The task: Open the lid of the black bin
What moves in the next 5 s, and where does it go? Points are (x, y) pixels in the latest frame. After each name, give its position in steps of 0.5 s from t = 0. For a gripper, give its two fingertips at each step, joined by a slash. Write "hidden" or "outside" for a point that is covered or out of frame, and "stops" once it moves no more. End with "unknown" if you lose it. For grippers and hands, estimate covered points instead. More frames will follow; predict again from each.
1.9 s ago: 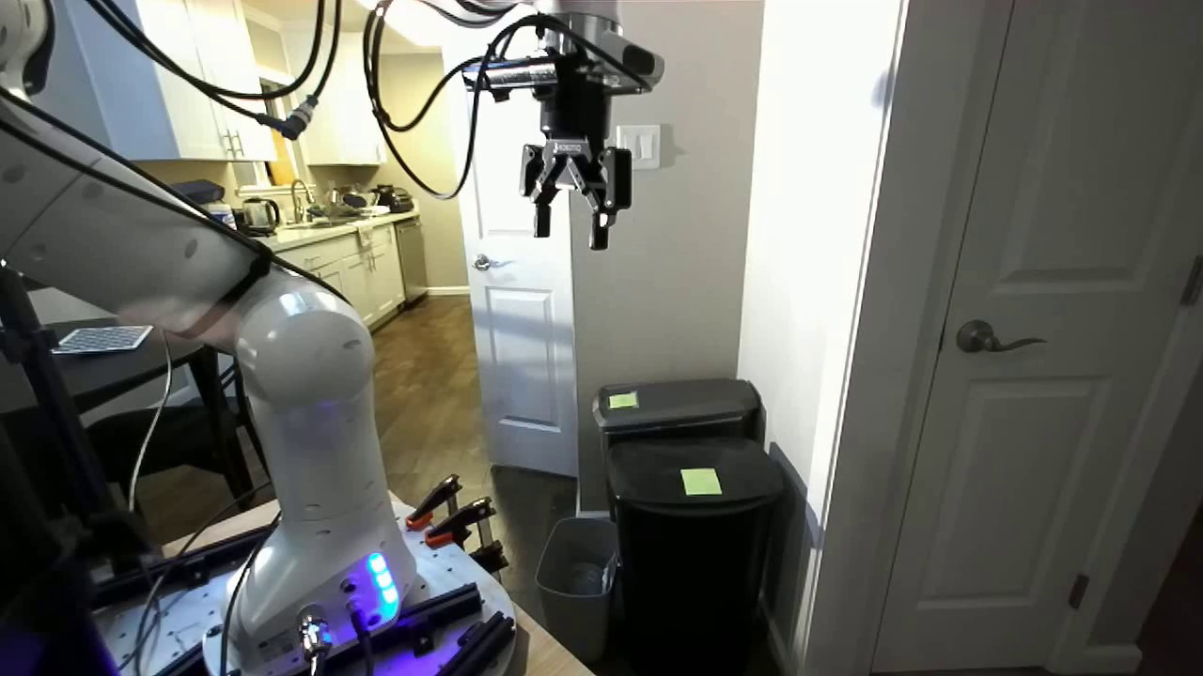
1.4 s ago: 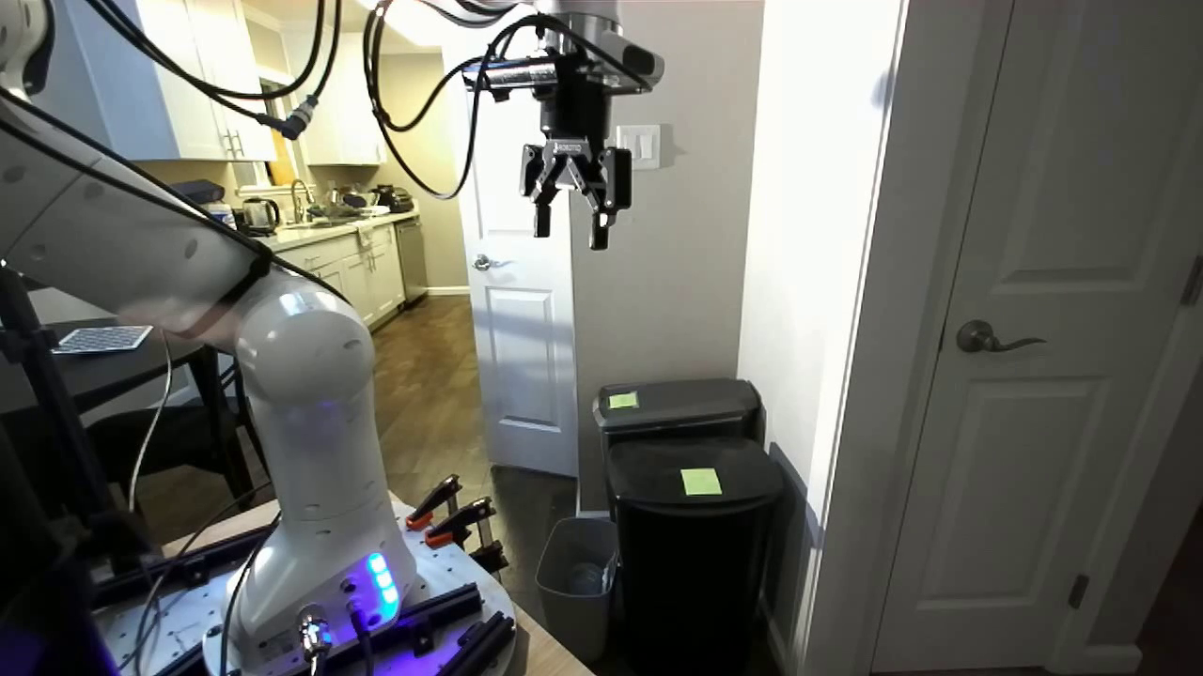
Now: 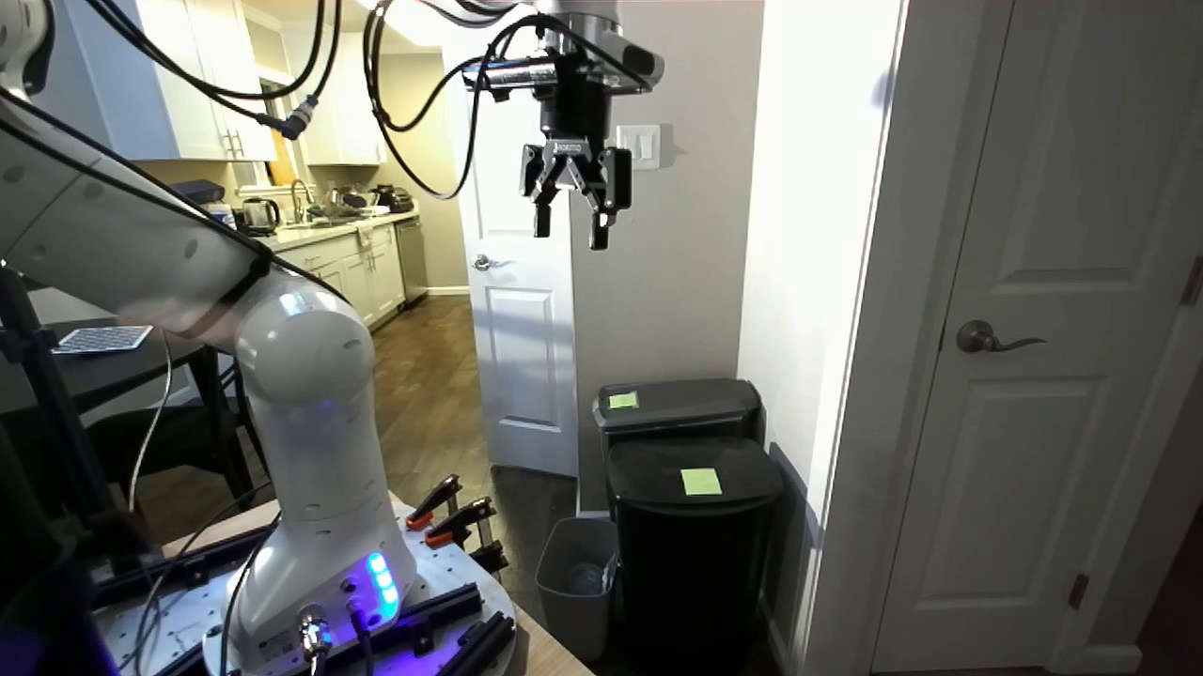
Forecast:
gripper: (597, 249)/(545, 240) (597, 249)/(545, 240) (599, 248)/(552, 239) (652, 297)/(609, 281) (691, 362)/(658, 335) (695, 371)/(663, 342) (695, 371)/(663, 342) (703, 391)/(675, 357) (723, 416)/(701, 377) (747, 451)/(732, 406) (755, 471)/(745, 425)

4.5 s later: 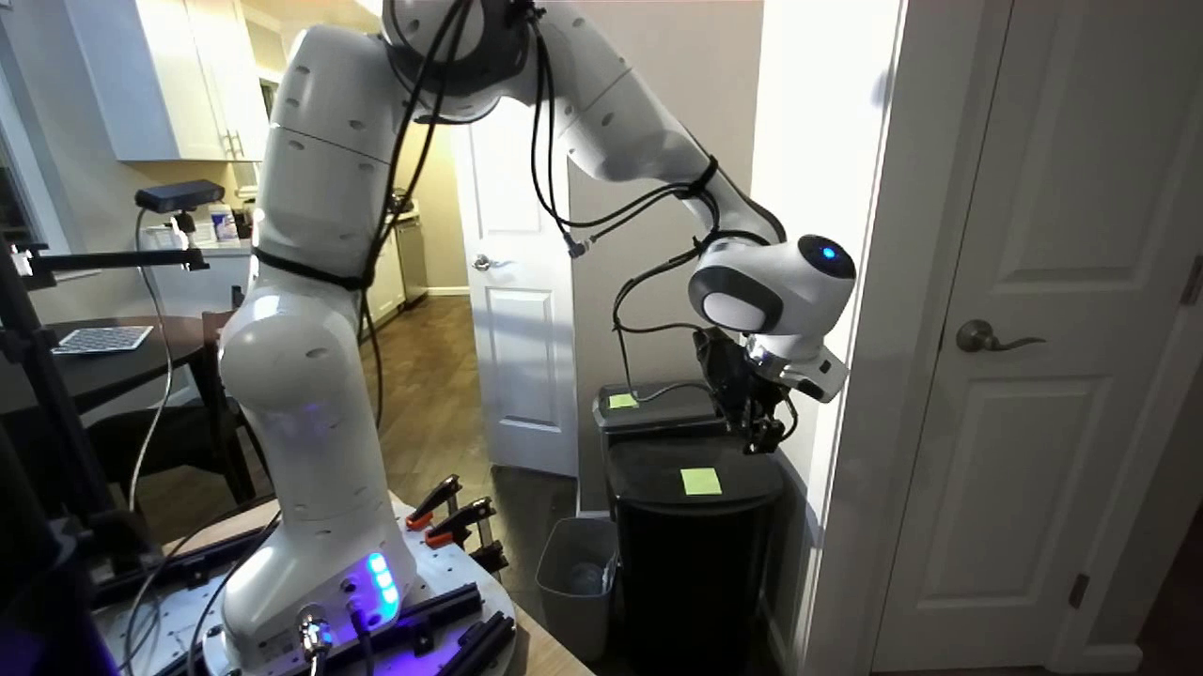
gripper: (748, 453)/(733, 408) (756, 472)/(746, 426) (759, 494)/(754, 447) (748, 514)/(745, 467) (741, 515)/(738, 470) (742, 516)/(739, 471) (737, 521)/(734, 476) (734, 530)/(734, 485) stops

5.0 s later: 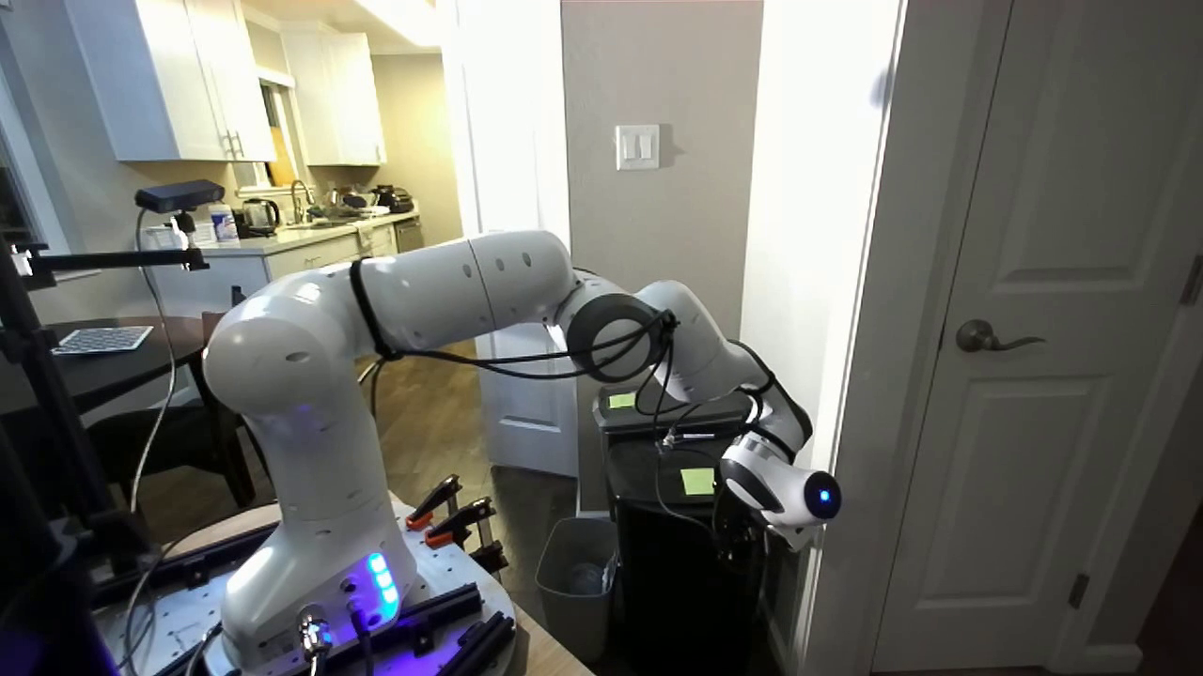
gripper: (731, 531)/(731, 489) (726, 518)/(729, 478) (732, 511)/(734, 471) (731, 507)/(731, 466) (713, 502)/(714, 461) (711, 518)/(710, 476) (708, 516)/(706, 475) (711, 525)/(710, 484) (706, 516)/(704, 476) (707, 509)/(705, 469) (709, 497)/(704, 457)

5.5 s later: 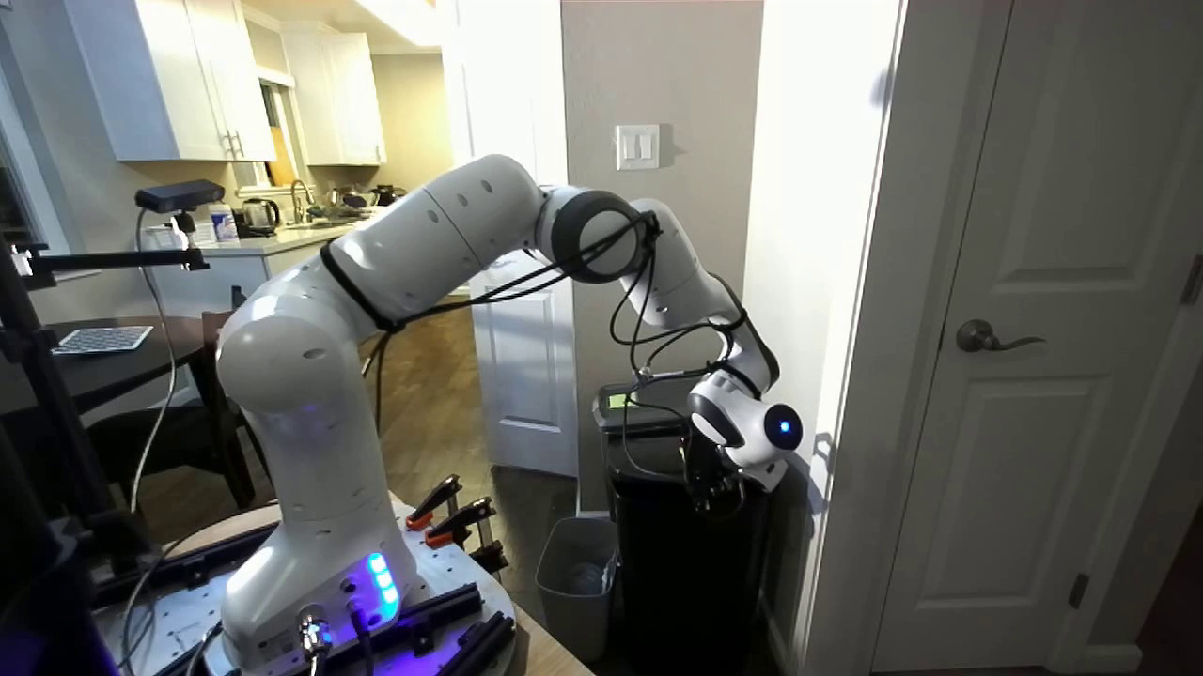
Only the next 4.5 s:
black bin lid: (695, 458) (695, 450) (694, 441) (693, 432) (690, 423) (687, 411) (685, 402) (684, 397) stops
gripper: (708, 486)/(702, 446) (704, 469)/(697, 429) (694, 450)/(685, 411) (682, 430)/(671, 393) (685, 409)/(670, 375) (673, 386)/(658, 354) (663, 367)/(651, 335) (647, 363)/(634, 332) (632, 369)/(619, 339) (646, 371)/(633, 341)

